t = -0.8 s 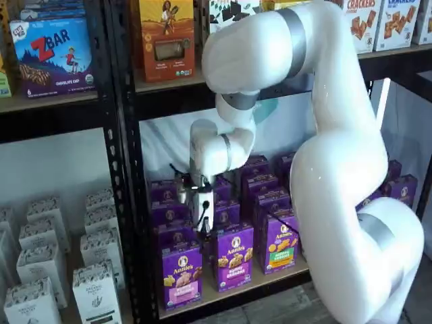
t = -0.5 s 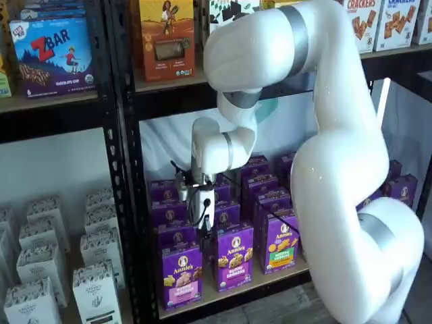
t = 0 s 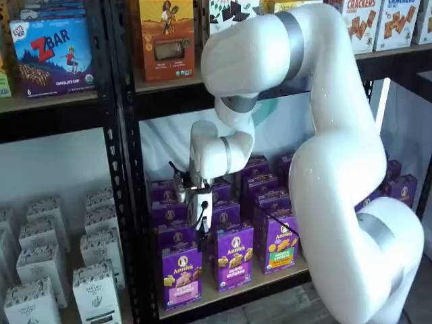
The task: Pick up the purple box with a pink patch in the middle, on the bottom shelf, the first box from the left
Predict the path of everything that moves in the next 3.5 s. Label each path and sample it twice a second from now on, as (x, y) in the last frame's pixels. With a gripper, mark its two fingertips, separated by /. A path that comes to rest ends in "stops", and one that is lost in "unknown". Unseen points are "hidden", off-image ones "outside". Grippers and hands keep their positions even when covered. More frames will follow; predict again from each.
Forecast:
white gripper with black fingers: (203, 250)/(196, 236) (200, 254)/(193, 240) (198, 257)/(192, 243) (197, 261)/(190, 247) (195, 266)/(189, 251) (194, 270)/(188, 255) stops

